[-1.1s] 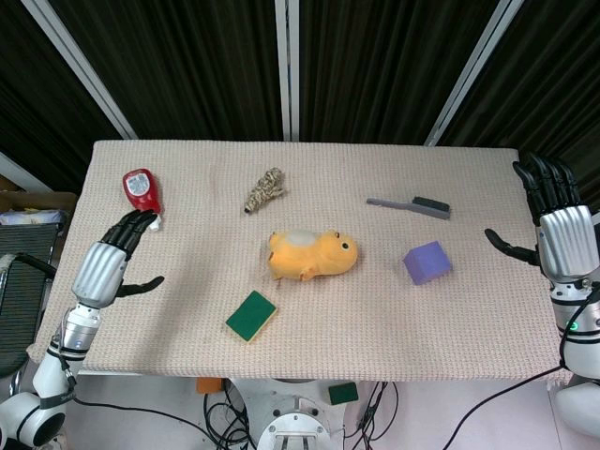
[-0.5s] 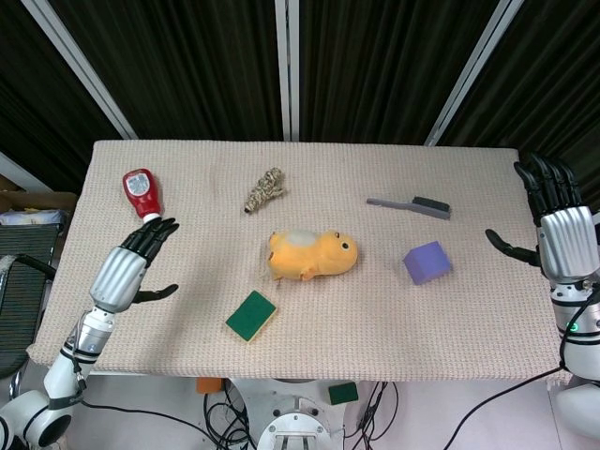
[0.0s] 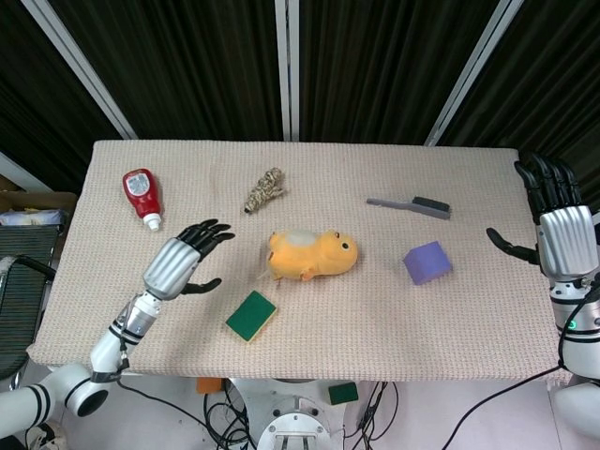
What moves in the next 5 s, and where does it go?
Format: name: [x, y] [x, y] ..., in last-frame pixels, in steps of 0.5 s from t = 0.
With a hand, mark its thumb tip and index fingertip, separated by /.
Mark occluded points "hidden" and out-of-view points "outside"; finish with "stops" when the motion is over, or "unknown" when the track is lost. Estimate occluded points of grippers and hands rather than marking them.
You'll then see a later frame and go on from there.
left robot hand: [220, 280]/[233, 235] [252, 278]/[267, 246] [262, 271]/[275, 250] [267, 270]/[277, 253] [270, 266]/[271, 257] [271, 267]/[273, 257] [266, 273]/[285, 239] [269, 269]/[281, 248] [270, 269]/[275, 256] [271, 271]/[273, 262] [273, 268]/[272, 259]
right robot hand: [488, 230]/[517, 163] [495, 230]/[528, 166] [498, 230]/[531, 167] [499, 231]/[533, 169] [497, 230]/[526, 168] [499, 230]/[532, 168] [502, 229]/[536, 168] [505, 229]/[539, 168] stops

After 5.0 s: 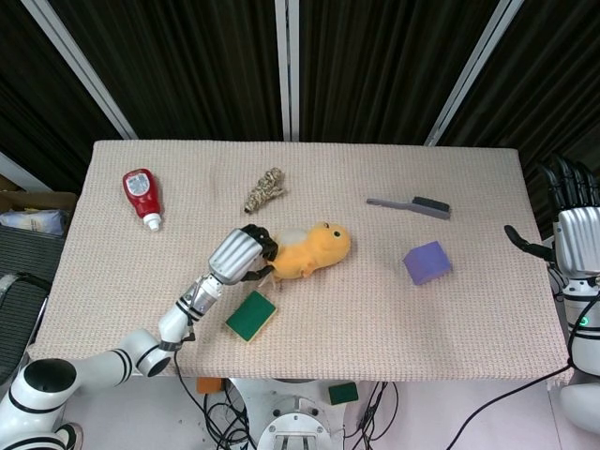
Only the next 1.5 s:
left robot hand: [273, 268]/[272, 259] [229, 262]/[241, 214] [108, 283]/[103, 225] [82, 310]/[70, 253]
right robot hand: [506, 227]/[542, 167] [517, 233]/[552, 172] [541, 270]/[562, 208] [539, 336]/[550, 275]

